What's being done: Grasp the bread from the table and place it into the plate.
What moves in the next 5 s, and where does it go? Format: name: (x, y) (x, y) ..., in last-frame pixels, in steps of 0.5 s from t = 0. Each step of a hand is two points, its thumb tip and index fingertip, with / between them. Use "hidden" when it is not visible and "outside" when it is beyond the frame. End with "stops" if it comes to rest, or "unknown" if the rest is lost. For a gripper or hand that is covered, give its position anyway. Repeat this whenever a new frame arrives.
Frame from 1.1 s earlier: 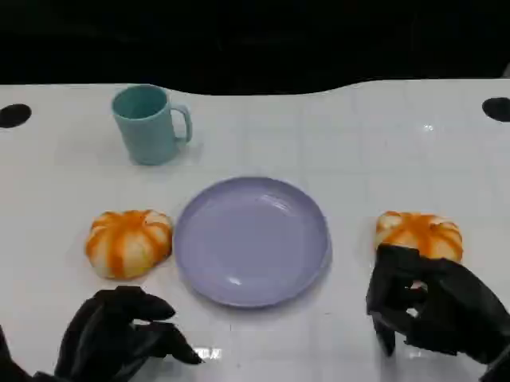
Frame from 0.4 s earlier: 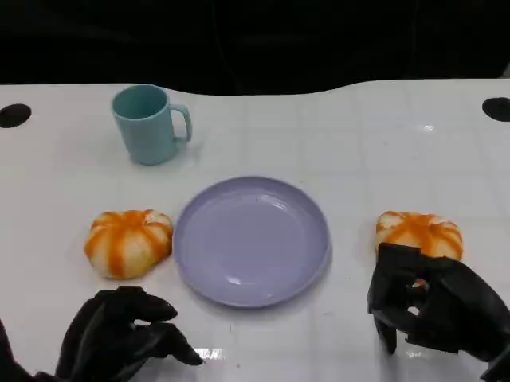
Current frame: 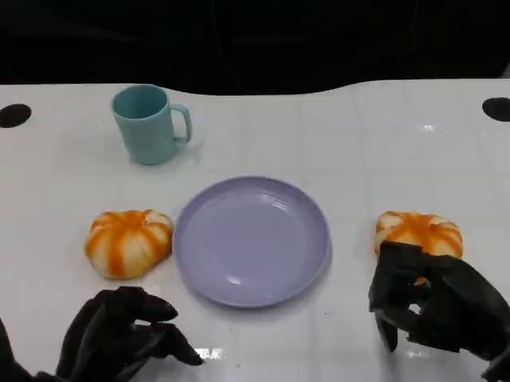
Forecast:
orange-striped bread roll: (419, 246) (419, 246) (419, 246) (419, 246) (419, 246) (419, 246) (420, 246) (416, 242) (410, 237) (411, 224) (378, 218)
right black robot hand: (377, 307)/(392, 350) (381, 291)/(358, 271) (391, 279)/(362, 216) (411, 285)/(377, 201) (420, 293)/(370, 210) (425, 290)/(370, 215) (430, 288)/(377, 219) (426, 283)/(379, 221) (414, 271)/(379, 224) (414, 262)/(384, 214) (382, 257)/(351, 209)

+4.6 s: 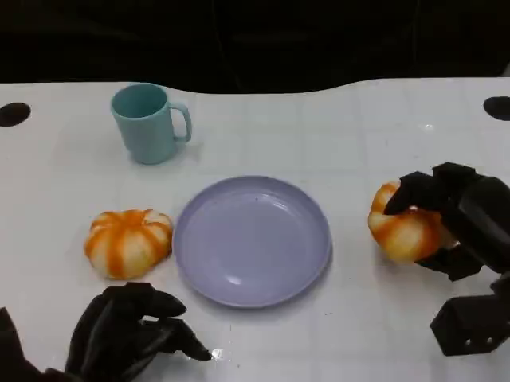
orange-striped bread roll: (411, 221) (369, 218) (327, 214) (299, 213) (288, 216) (260, 246) (239, 259) stops
right black robot hand: (414, 260)/(385, 212) (374, 256)/(342, 208) (333, 251)/(300, 204) (306, 250)/(269, 201) (296, 253)/(256, 198) (280, 250)/(245, 179) (284, 252)/(252, 175) (313, 263)/(281, 201) (351, 282)/(353, 282) (366, 301)/(380, 325) (376, 319)/(394, 356)

